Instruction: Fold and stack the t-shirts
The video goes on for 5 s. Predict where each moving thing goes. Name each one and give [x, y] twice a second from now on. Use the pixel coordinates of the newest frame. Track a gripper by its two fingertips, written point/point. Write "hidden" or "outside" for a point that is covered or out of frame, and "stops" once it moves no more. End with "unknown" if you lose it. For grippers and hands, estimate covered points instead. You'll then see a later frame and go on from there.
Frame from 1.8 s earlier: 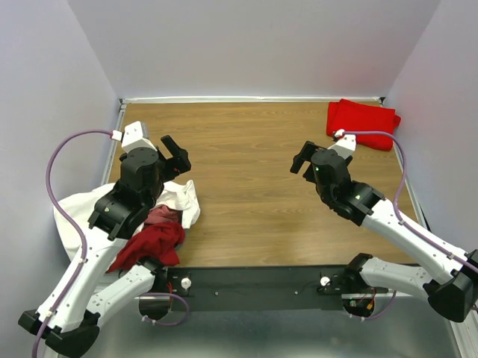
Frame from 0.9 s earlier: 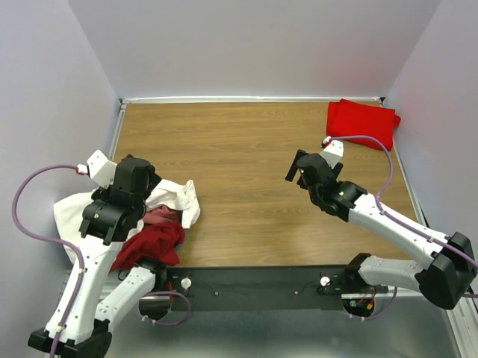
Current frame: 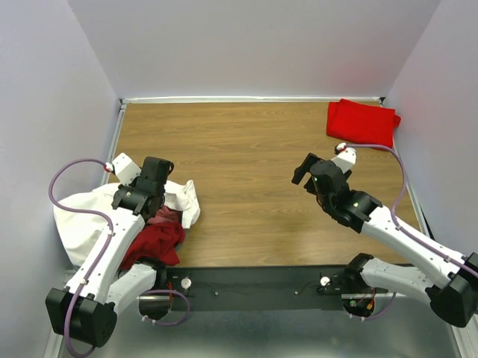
white t-shirt with red logo: [96, 224] [101, 210] [106, 196] [116, 168] [134, 131] [212, 118] [257, 143] [278, 165] [275, 167] stops
robot's left gripper: [143, 197]/[150, 190] [132, 169]/[132, 169] [95, 136]/[95, 136] [75, 70]/[75, 70] outside outside [268, 55]/[268, 55] [226, 141]/[249, 143] [218, 153]/[241, 153] [205, 162]/[227, 161] [213, 168]/[221, 168]
robot's right gripper: [298, 169]/[321, 179] [299, 171]/[321, 181] [293, 165]/[315, 175] [289, 160]/[312, 169] [289, 159]/[312, 168] [303, 152]/[327, 162] [314, 148]/[338, 160] [310, 157]/[333, 169] [314, 163]/[334, 175] [308, 155]/[328, 165] [303, 156]/[319, 164]

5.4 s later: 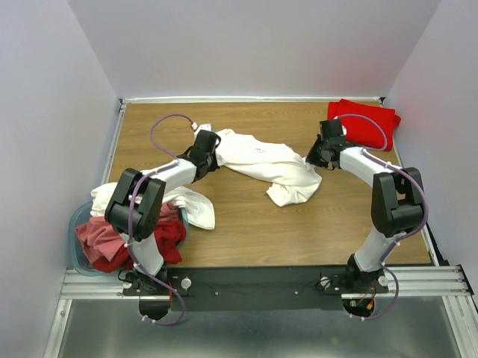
white t-shirt with red logo: [272, 165] [291, 132] [286, 150] [284, 162] [285, 163] [285, 163] [285, 163] [285, 163] [285, 163] [281, 151] [277, 134]
robot's left gripper: [212, 163]/[212, 163] [196, 75]/[196, 75] [182, 101]/[182, 101] [184, 153]/[184, 153] [182, 151]/[182, 151] [182, 151]/[182, 151] [182, 152]/[182, 152] [182, 154]/[182, 154] [181, 151]/[181, 151] [178, 138]/[178, 138] [167, 96]/[167, 96]
robot's right gripper: [308, 160]/[308, 160] [339, 87]/[339, 87] [344, 107]/[344, 107] [323, 173]/[338, 186] [331, 183]/[345, 196] [335, 191]/[344, 199] [335, 191]/[341, 196] [335, 193]/[339, 197] [337, 194]/[337, 194] [342, 175]/[342, 175] [369, 102]/[369, 102]

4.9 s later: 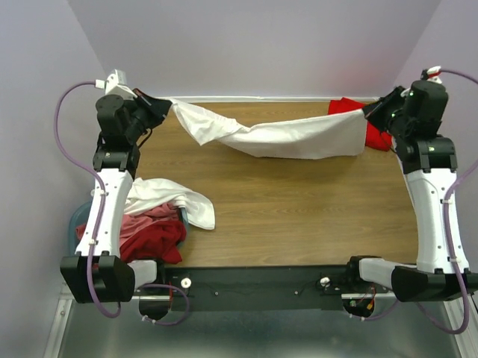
white t-shirt with red logo: [278, 136] [275, 127] [268, 143] [258, 130] [258, 107] [271, 143] [272, 187] [274, 200] stops
robot's left gripper: [169, 100]/[169, 100] [131, 45]/[131, 45] [140, 43]/[140, 43] [158, 29]/[158, 29] [105, 40]/[105, 40] [41, 59]/[41, 59] [155, 50]/[155, 50] [213, 84]/[232, 80] [217, 111]/[241, 110] [205, 170]/[227, 169] [214, 173]/[235, 172]
robot's right gripper: [366, 106]/[366, 106] [425, 60]/[425, 60] [406, 70]/[406, 70] [379, 66]/[379, 66] [449, 55]/[449, 55] outside [415, 100]/[415, 100] [348, 119]/[369, 129] [338, 141]/[360, 152] [321, 172]/[340, 182] [318, 181]/[338, 191]

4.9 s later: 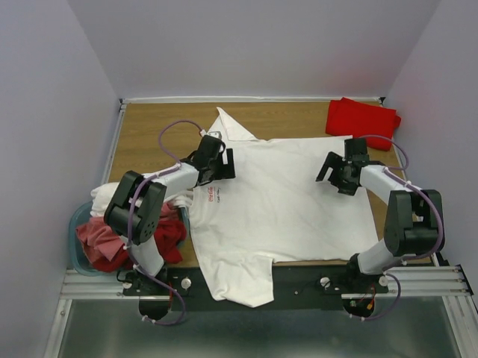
white t-shirt with red logo: [275, 203] [276, 194] [276, 182] [275, 175] [275, 175] [275, 175] [275, 175] [275, 175] [275, 175] [277, 172] [277, 170]
robot's left gripper: [212, 174]/[233, 172] [219, 163]/[239, 161] [220, 147]/[241, 145] [221, 134]/[241, 134] [196, 86]/[223, 85] [178, 179]/[202, 175] [188, 193]/[210, 187] [190, 198]/[213, 192] [193, 201]/[215, 195] [204, 213]/[226, 210] [218, 230]/[238, 229]
robot's right gripper: [318, 180]/[338, 190] [319, 175]/[339, 186] [320, 163]/[339, 174] [318, 157]/[336, 167] [303, 144]/[322, 153] [265, 208]/[287, 210] [256, 229]/[278, 232] [254, 244]/[269, 246] [259, 248]/[259, 248] [262, 207]/[262, 207] [262, 192]/[262, 192]

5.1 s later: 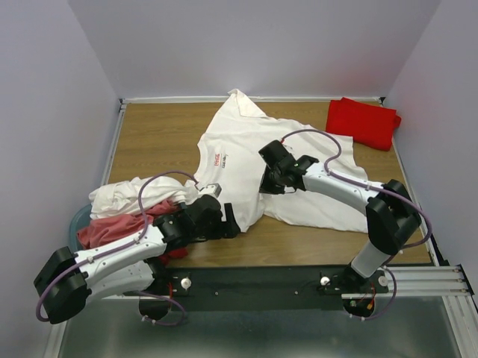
robot's left gripper: [220, 230]/[240, 230] [231, 228]/[252, 227] [237, 220]/[237, 220] [214, 191]/[221, 190] [211, 176]/[227, 175] [219, 210]/[230, 211] [220, 210]/[232, 210] [221, 197]/[231, 197] [224, 198]/[228, 198] [225, 198]/[225, 198] [223, 194]/[223, 194]
robot's right gripper: [261, 191]/[261, 191] [262, 191]/[262, 191] [263, 190]/[263, 190] [264, 192]/[264, 192] [267, 191]/[267, 191] [267, 187]/[267, 187] [268, 187]/[268, 187] [268, 188]/[268, 188] [269, 189]/[269, 189] [269, 189]/[269, 189] [266, 202]/[266, 202]

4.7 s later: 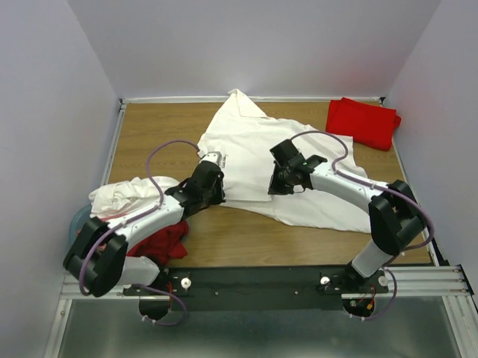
robot's left gripper: [224, 194]/[224, 194] [221, 205]/[221, 205] [225, 203]/[225, 203] [231, 191]/[231, 191] [232, 192]/[232, 192] [232, 194]/[232, 194] [231, 195]/[231, 195] [219, 192]/[219, 192] [203, 204]/[203, 204] [207, 194]/[207, 194] [219, 167]/[219, 167]
robot's right gripper: [270, 193]/[270, 193] [263, 212]/[263, 212] [280, 194]/[301, 202] [350, 191]/[367, 211] [357, 210]/[370, 229] [360, 217]/[368, 231] [362, 228]/[362, 228] [365, 222]/[365, 222] [367, 225]/[367, 225] [364, 225]/[364, 225] [365, 207]/[365, 207]

